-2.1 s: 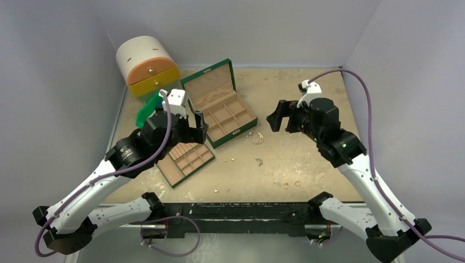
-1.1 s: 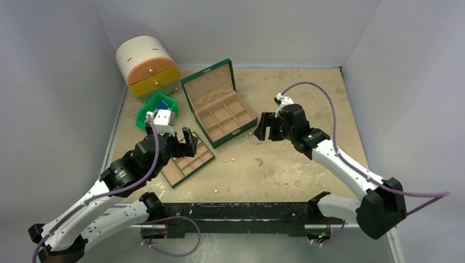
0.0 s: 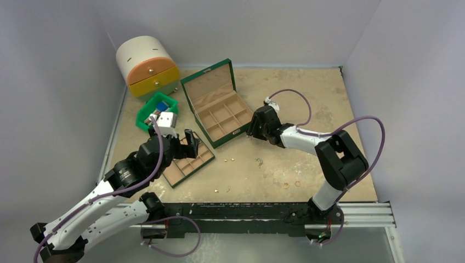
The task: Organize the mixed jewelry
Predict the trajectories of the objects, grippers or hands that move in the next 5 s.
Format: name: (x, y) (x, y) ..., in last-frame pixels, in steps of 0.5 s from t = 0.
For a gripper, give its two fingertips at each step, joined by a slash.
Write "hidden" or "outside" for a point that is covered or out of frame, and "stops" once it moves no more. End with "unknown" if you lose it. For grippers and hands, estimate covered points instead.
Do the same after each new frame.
silver bracelet: hidden hidden hidden hidden (260, 134) (255, 119) (239, 111) (240, 117) stops
robot's right gripper: (247, 131)/(254, 133) (247, 131)/(252, 133) (248, 132)/(251, 134) (249, 132)/(251, 133) (255, 127)/(257, 128) (250, 106)/(252, 106) (232, 107)/(234, 107) (233, 113)/(235, 113) (237, 112)/(239, 112) (239, 112)/(241, 112) (240, 116)/(242, 116)

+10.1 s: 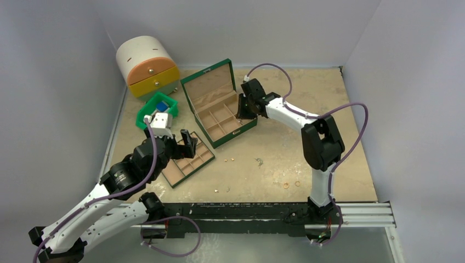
robot's left gripper: (173, 136)/(196, 139) (173, 136)/(196, 138) (172, 136)/(196, 138) (173, 136)/(196, 138) (172, 136)/(196, 138) (172, 136)/(196, 138) (172, 136)/(196, 138) (172, 136)/(196, 138) (173, 137)/(197, 138) (168, 150)/(188, 142) (170, 163)/(183, 155)
robot's right gripper: (238, 117)/(242, 117) (238, 121)/(242, 121) (239, 121)/(241, 121) (241, 120)/(242, 120) (242, 120)/(243, 120) (238, 118)/(244, 119) (238, 116)/(247, 117) (242, 113)/(250, 113) (252, 139)/(259, 138) (250, 149)/(257, 149) (253, 150)/(260, 149)

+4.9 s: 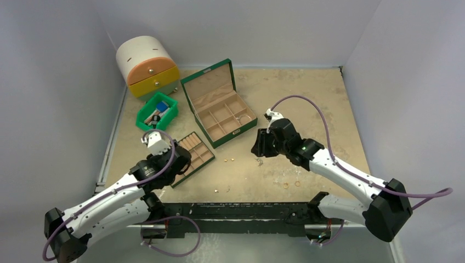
beige compartment tray with green rim: (185, 160) (185, 160) (185, 160) (184, 160) (183, 160) (184, 154) (193, 140) (216, 123) (237, 110) (233, 107) (227, 111)
robot's left gripper: (170, 162)/(183, 154) (173, 167)/(182, 161) (174, 167)/(180, 163) (175, 165)/(177, 164) (174, 165)/(175, 165) (173, 160)/(174, 160) (180, 146)/(181, 145) (210, 125)/(211, 125) (227, 114)/(228, 114) (224, 110)/(225, 109) (219, 116)/(219, 115)
robot's right gripper: (252, 150)/(259, 149) (255, 151)/(262, 150) (256, 152)/(264, 151) (256, 152)/(263, 151) (257, 152)/(265, 151) (260, 150)/(268, 149) (265, 145)/(273, 144) (277, 146)/(286, 146) (280, 148)/(290, 149) (284, 150)/(293, 151) (284, 150)/(294, 151)

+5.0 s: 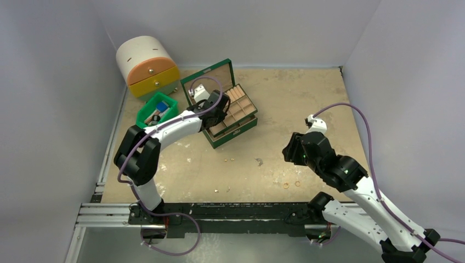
green jewelry box with lid: (219, 104) (219, 104) (218, 105) (218, 107) (215, 111) (210, 116) stops
beige compartment tray with green rim: (227, 111) (226, 116) (225, 118) (224, 121) (221, 125) (217, 131) (214, 134) stops
robot's left gripper: (219, 116)/(219, 115) (218, 119)/(219, 119) (217, 123)/(218, 122) (217, 124)/(217, 124) (213, 129)/(214, 129) (204, 139)/(206, 137) (191, 137)/(199, 133) (180, 127)/(192, 123) (174, 132)/(187, 129) (172, 133)/(186, 131) (170, 134)/(184, 132)
robot's right gripper: (284, 150)/(294, 151) (283, 150)/(293, 151) (282, 150)/(292, 152) (281, 151)/(292, 152) (280, 150)/(291, 152) (272, 147)/(284, 148) (254, 134)/(267, 133) (236, 127)/(247, 125) (233, 126)/(241, 125) (234, 127)/(240, 126) (237, 126)/(238, 126)

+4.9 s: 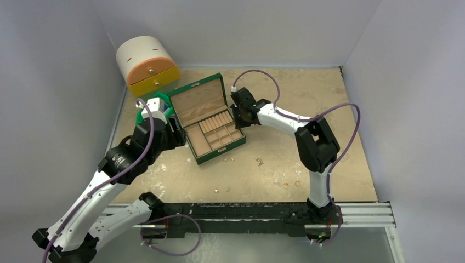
green jewelry box with lid: (208, 119) (208, 116) (235, 107) (236, 108) (227, 114) stops
beige compartment tray with green rim: (214, 134) (213, 132) (237, 123) (238, 124) (231, 130) stops
robot's left gripper: (171, 134)/(184, 131) (169, 134)/(183, 132) (167, 136)/(181, 134) (173, 139)/(186, 137) (176, 140)/(189, 139) stops
robot's right gripper: (236, 126)/(239, 126) (239, 126)/(239, 125) (263, 124)/(264, 124) (261, 124)/(262, 124) (255, 127)/(256, 126) (254, 126)/(255, 126) (253, 118)/(260, 117) (271, 135)/(280, 135) (281, 164)/(289, 165) (285, 180)/(292, 182) (285, 184)/(290, 185)

